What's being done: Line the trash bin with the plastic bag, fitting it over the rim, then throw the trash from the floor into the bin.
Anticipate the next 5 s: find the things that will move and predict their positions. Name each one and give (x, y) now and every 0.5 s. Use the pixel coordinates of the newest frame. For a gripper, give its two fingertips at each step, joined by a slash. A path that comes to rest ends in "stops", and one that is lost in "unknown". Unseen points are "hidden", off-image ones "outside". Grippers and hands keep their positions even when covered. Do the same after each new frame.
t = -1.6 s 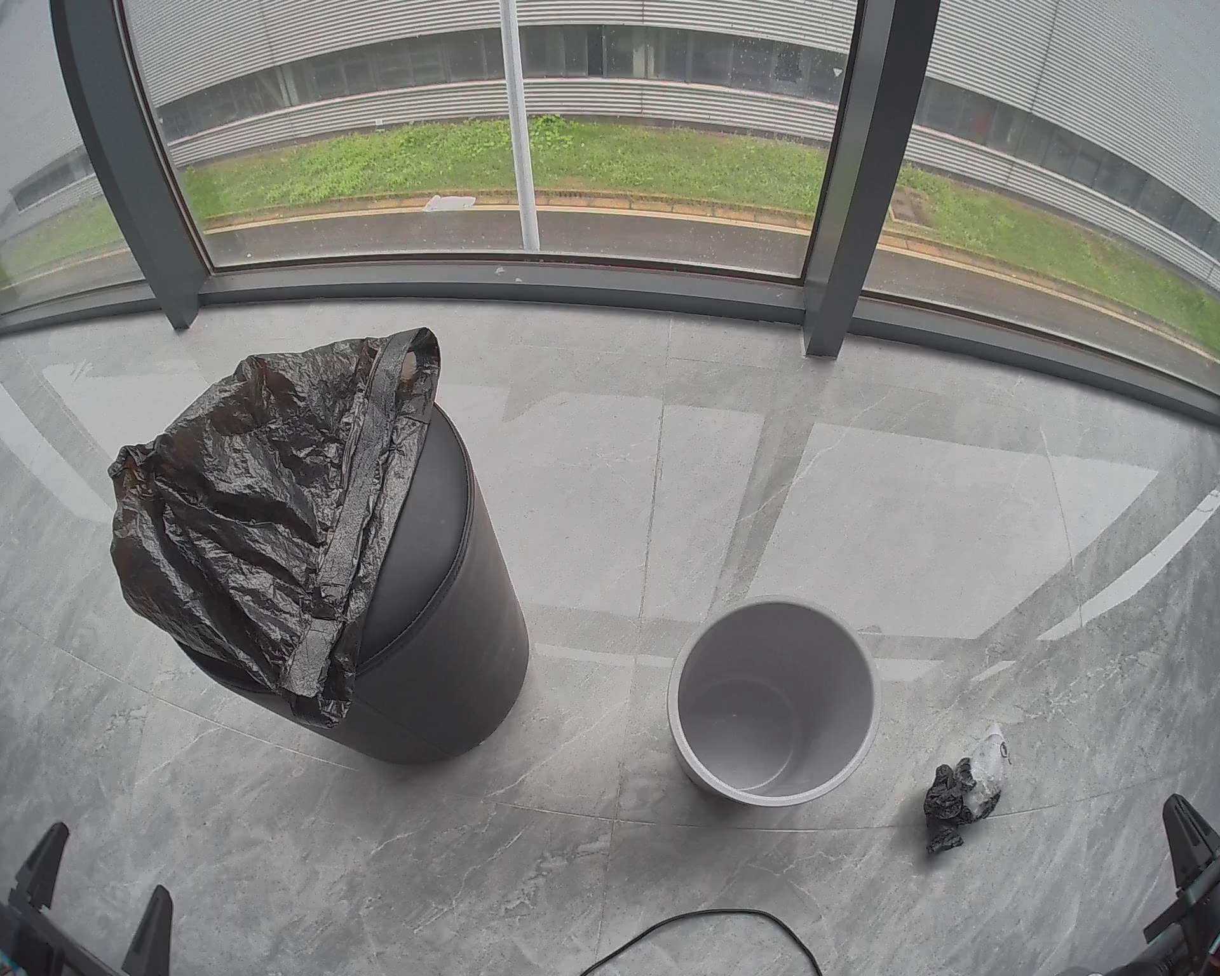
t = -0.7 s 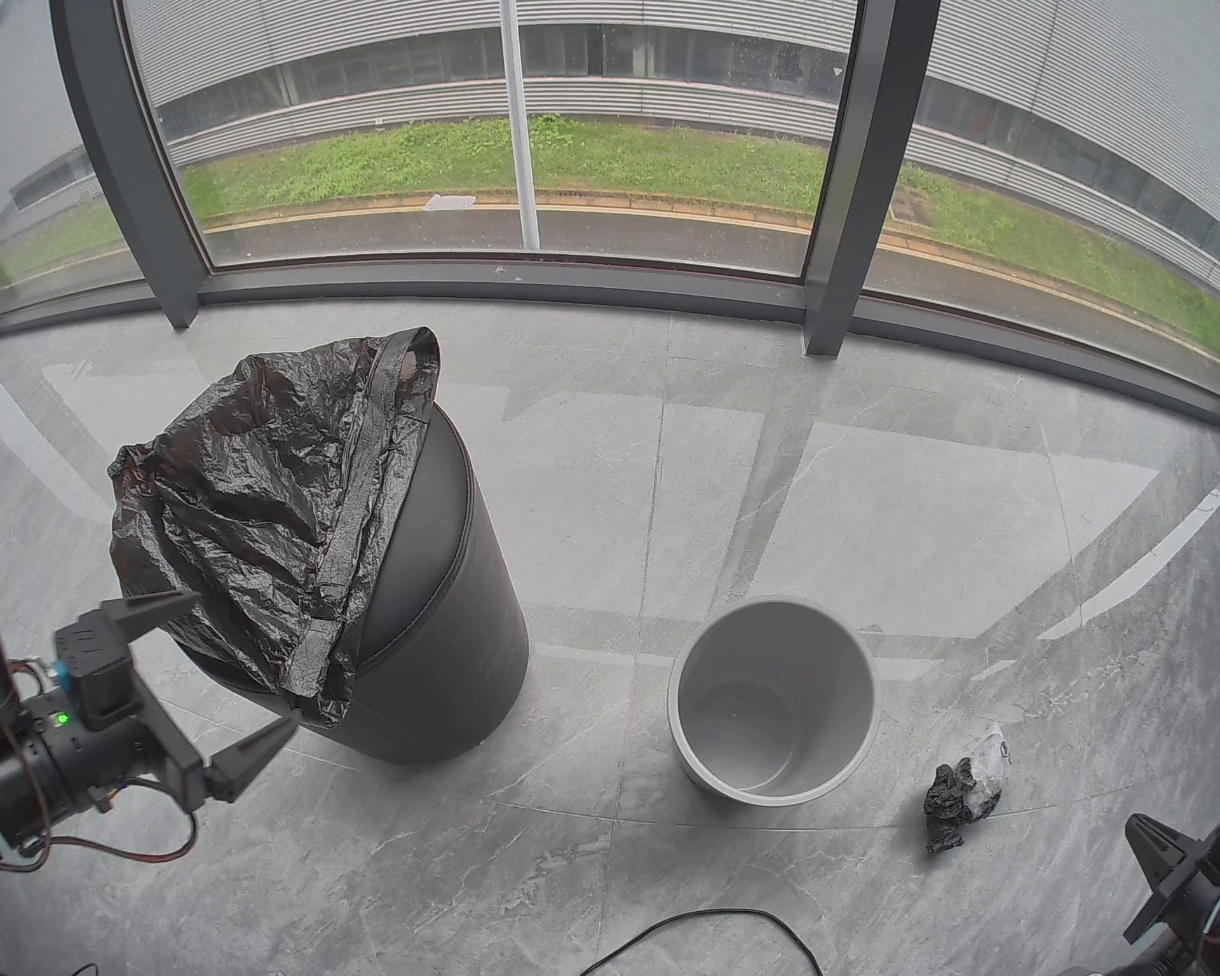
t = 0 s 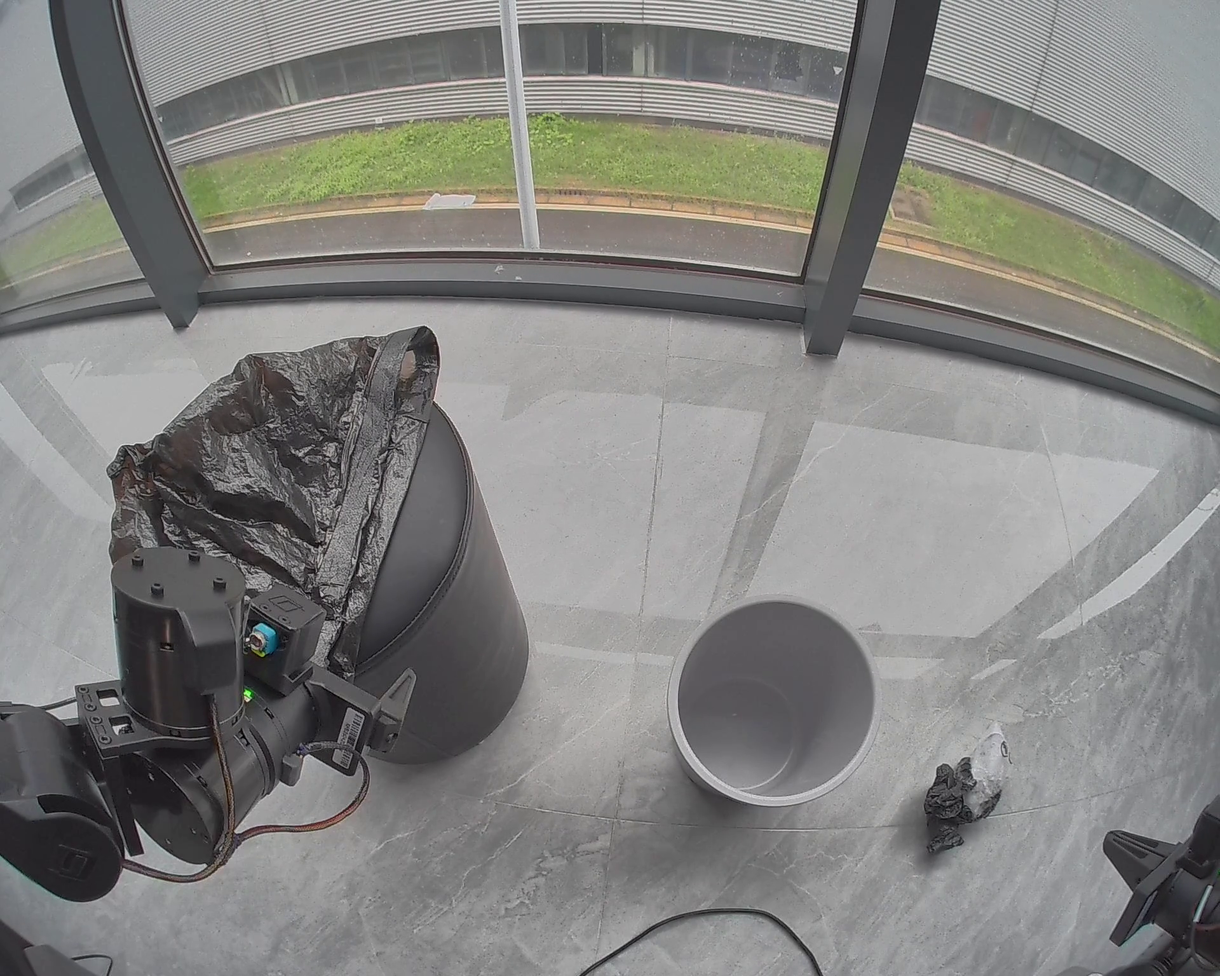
robot's left gripper: (289, 606)/(408, 674) (243, 622)/(355, 675) (255, 612)/(365, 661) (312, 635)/(348, 652) (324, 646)/(329, 649) (277, 655)/(283, 658) (255, 484)/(261, 489) (244, 592)/(254, 599) (252, 634)/(357, 690) (260, 637)/(365, 679) (239, 647)/(341, 687)
robot's right gripper: (1113, 834)/(1117, 832) (1109, 838)/(1112, 835) (1110, 837)/(1113, 834) (1110, 837)/(1113, 834) (1110, 836)/(1113, 834) (1109, 838)/(1112, 836) (1100, 846)/(1103, 843) (1089, 857)/(1092, 854) stops

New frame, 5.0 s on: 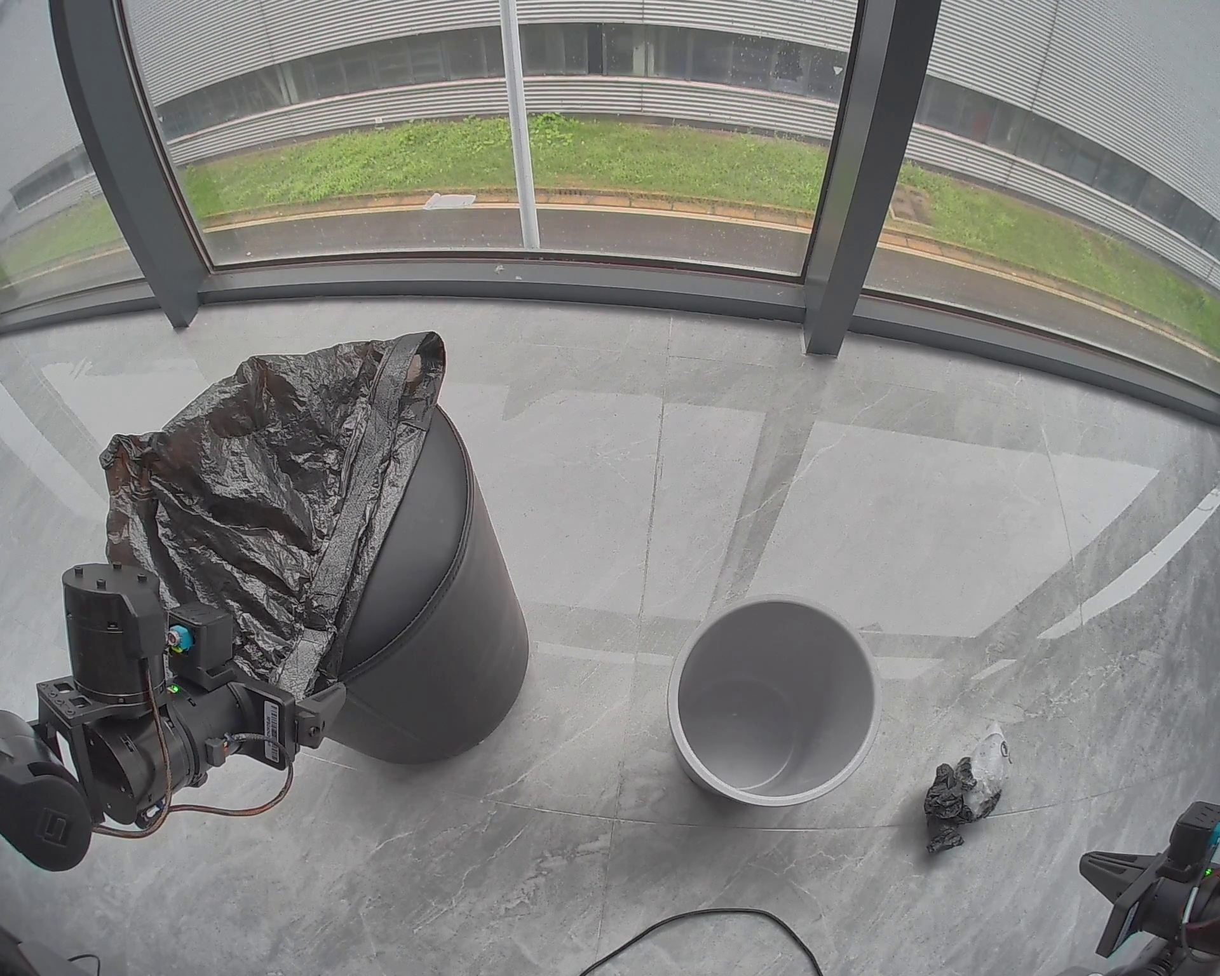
black plastic bag: (271, 513) (274, 507) (277, 496) (278, 461) (343, 438) (374, 447) (409, 406) (423, 379) (448, 384) (487, 391) (526, 399)
robot's left gripper: (239, 647)/(341, 687) (263, 632)/(335, 660) (295, 657)/(300, 659) (258, 516)/(263, 521) (248, 424)/(253, 430) (242, 310)/(248, 315) (283, 234)/(289, 238) (308, 229)/(314, 233) (301, 218)/(307, 221) (293, 208)/(298, 211) (343, 230)/(349, 229)
robot's right gripper: (1089, 855)/(1093, 853) (1091, 854)/(1094, 852) (1090, 854)/(1093, 852) (1093, 852)/(1096, 849) (1093, 832)/(1160, 775) (1088, 575)/(1146, 518) (654, 544)/(766, 469) (535, 480)/(650, 431) (527, 465)/(636, 427) (586, 457)/(590, 455) (662, 482)/(667, 480)

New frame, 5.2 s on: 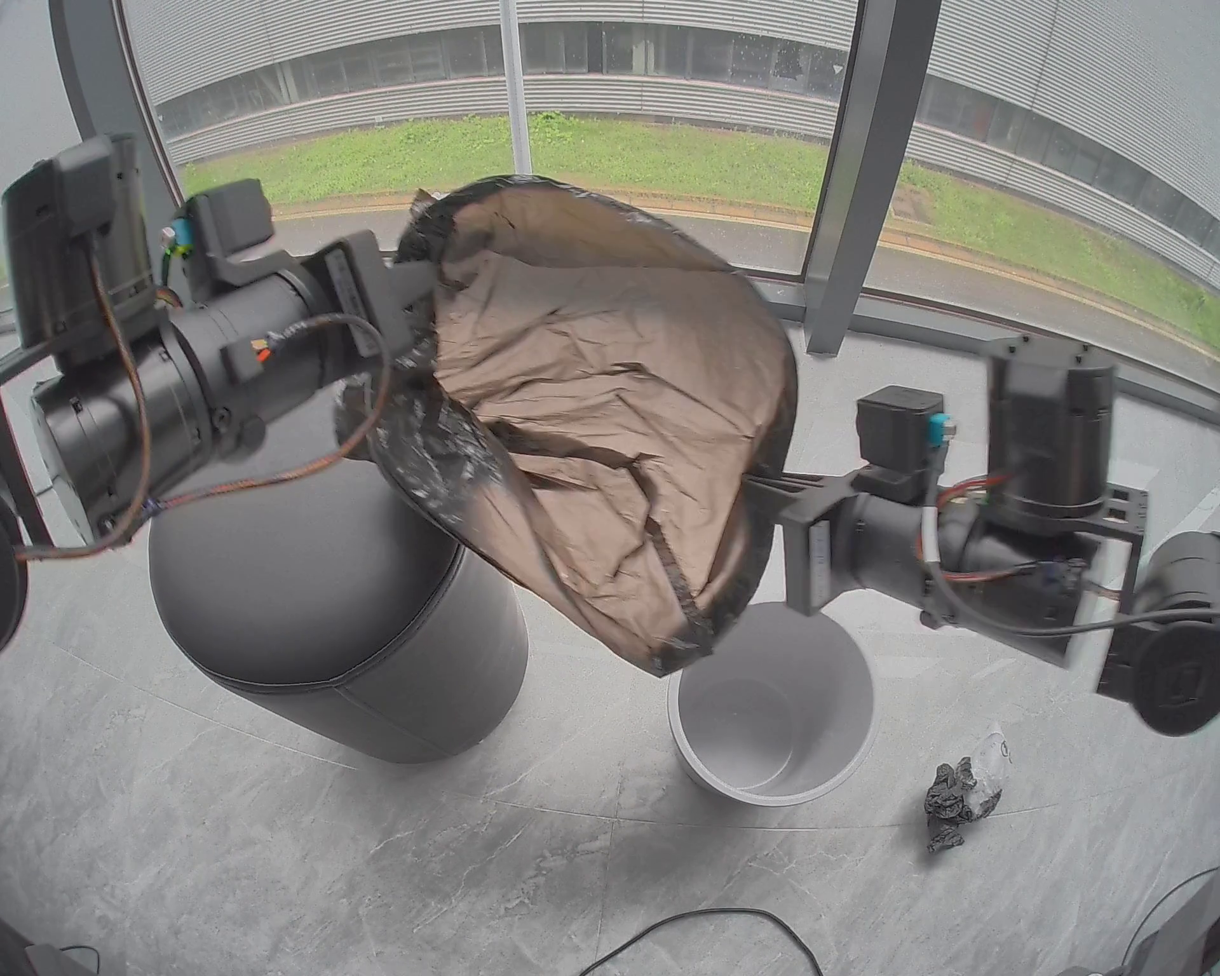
black plastic bag: (581, 410) (778, 568) (766, 677) (753, 665) (740, 654) (715, 728) (692, 749) (684, 699) (677, 665) (684, 688) (679, 690)
crumpled black and white trash: (965, 789) (957, 793) (904, 806) stops
robot's left gripper: (430, 272)/(437, 269) (635, 524)/(642, 523) (641, 638)/(647, 637) (629, 656)/(635, 655) (662, 601)/(667, 600) (624, 734)/(629, 732) (590, 761)/(595, 760) (605, 674)/(609, 673) (573, 659)/(577, 658) (568, 699)/(572, 698) (558, 676)/(562, 675)
robot's right gripper: (751, 471)/(756, 469) (897, 509)/(901, 507) (873, 614)/(878, 610) (843, 651)/(847, 646) (797, 651)/(801, 647) (778, 669)/(782, 666) (753, 696)/(757, 693) (782, 623)/(786, 621) (736, 610)/(740, 609) (812, 624)/(815, 622) (743, 624)/(745, 622)

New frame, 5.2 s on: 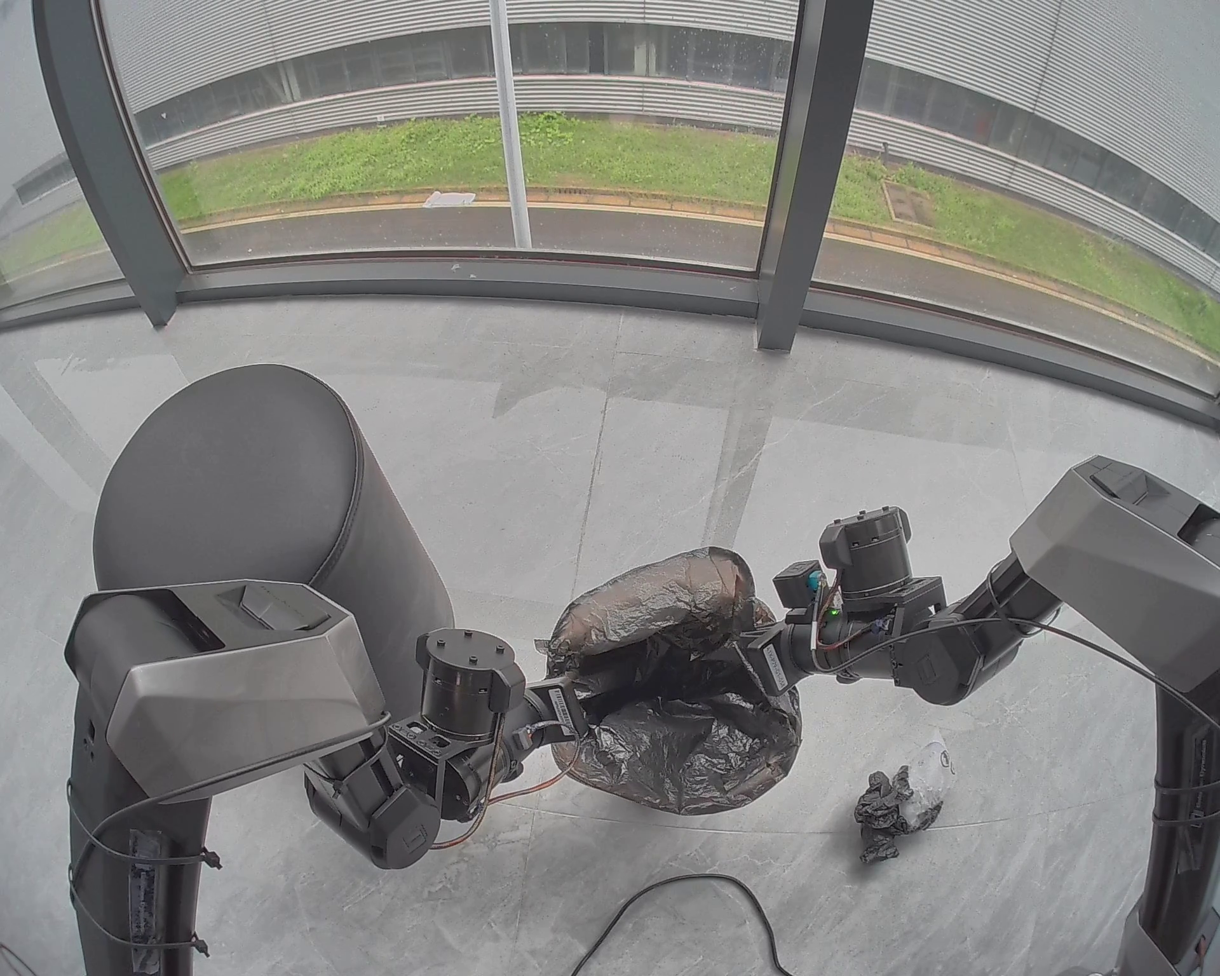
robot's left gripper: (562, 678)/(566, 677) (562, 685)/(566, 684) (552, 668)/(556, 668) (552, 666)/(556, 665) (554, 656)/(558, 655) (563, 666)/(568, 666) (555, 655)/(559, 655) (554, 667)/(558, 666) (533, 678)/(588, 671) (516, 670)/(600, 657) (483, 726)/(572, 726)
robot's right gripper: (747, 629)/(749, 627) (781, 620)/(784, 618) (807, 599)/(810, 597) (805, 596)/(808, 594) (810, 598)/(813, 596) (806, 624)/(809, 623) (791, 624)/(809, 613) (763, 612)/(828, 574) (800, 604)/(864, 570) (796, 593)/(861, 558) (764, 598)/(831, 558)

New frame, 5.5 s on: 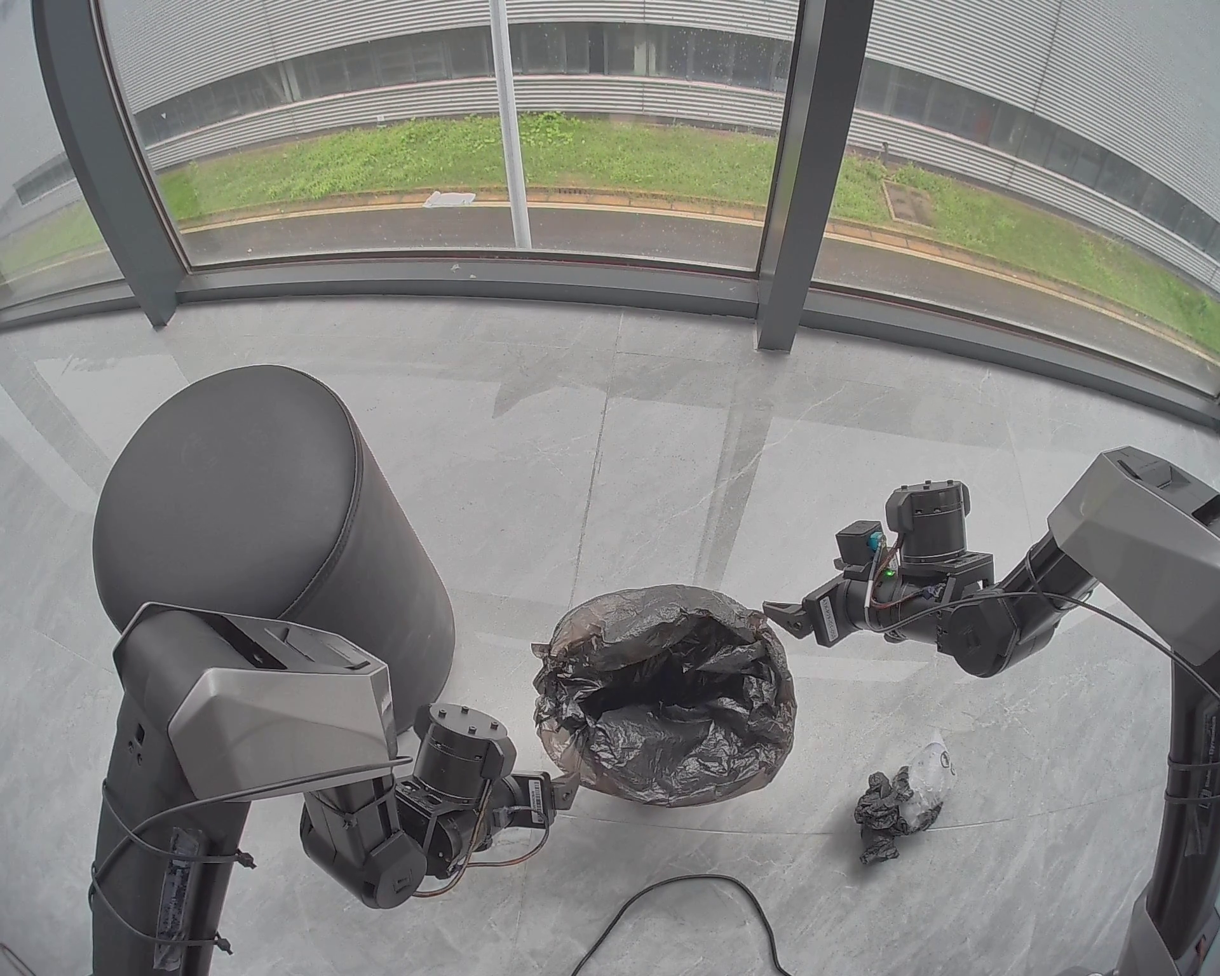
black plastic bag: (665, 696) (666, 695) (669, 694) (671, 694) (674, 694) (676, 695) (677, 699) (680, 698) (677, 692) (674, 641) (673, 620)
crumpled black and white trash: (902, 799) (902, 799) (902, 799) (902, 799) (902, 799) (902, 799) (902, 799) (902, 799) (902, 794) (897, 756) (896, 740)
robot's left gripper: (490, 766)/(576, 771) (505, 745)/(588, 747) (491, 743)/(576, 745) (475, 709)/(566, 708) (481, 685)/(572, 682) (488, 694)/(580, 692) (501, 705)/(593, 704) (501, 699)/(594, 691) (481, 650)/(557, 576) (435, 580)/(497, 480) (448, 498)/(521, 412)
robot's right gripper: (769, 598)/(837, 558) (773, 599)/(840, 559) (774, 604)/(841, 563) (772, 662)/(837, 618) (787, 656)/(851, 617) (796, 644)/(860, 608) (809, 661)/(872, 626) (814, 652)/(877, 616) (833, 643)/(897, 607) (839, 646)/(904, 607) (856, 644)/(927, 611)

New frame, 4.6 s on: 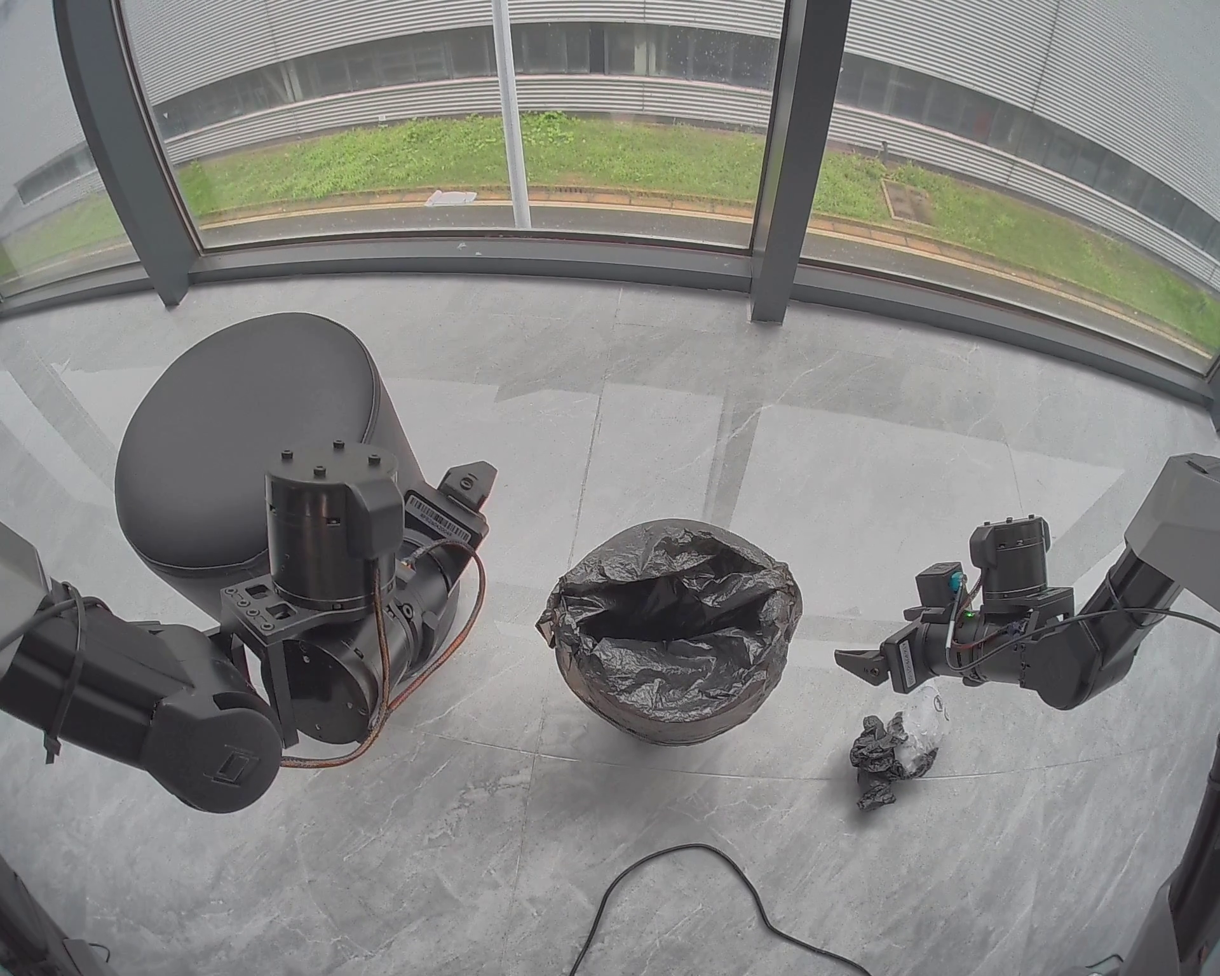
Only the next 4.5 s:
crumpled black and white trash: (896, 747) (896, 738) (896, 738) (896, 738) (896, 738) (896, 738) (896, 741) (907, 731) (919, 651) (875, 582)
robot's left gripper: (430, 572)/(489, 470) (474, 485)/(553, 409) (522, 544)/(610, 486) (536, 585)/(623, 535) (551, 601)/(635, 558) (570, 624)/(656, 585) (577, 637)/(663, 601) (566, 620)/(648, 581) (551, 572)/(634, 533) (489, 492)/(571, 444)
robot's right gripper: (841, 649)/(906, 610) (870, 646)/(941, 613) (911, 611)/(972, 583) (897, 584)/(953, 558) (898, 649)/(950, 622) (897, 674)/(949, 648) (897, 703)/(948, 677) (920, 687)/(924, 685) (931, 582)/(935, 580) (881, 559)/(885, 557)

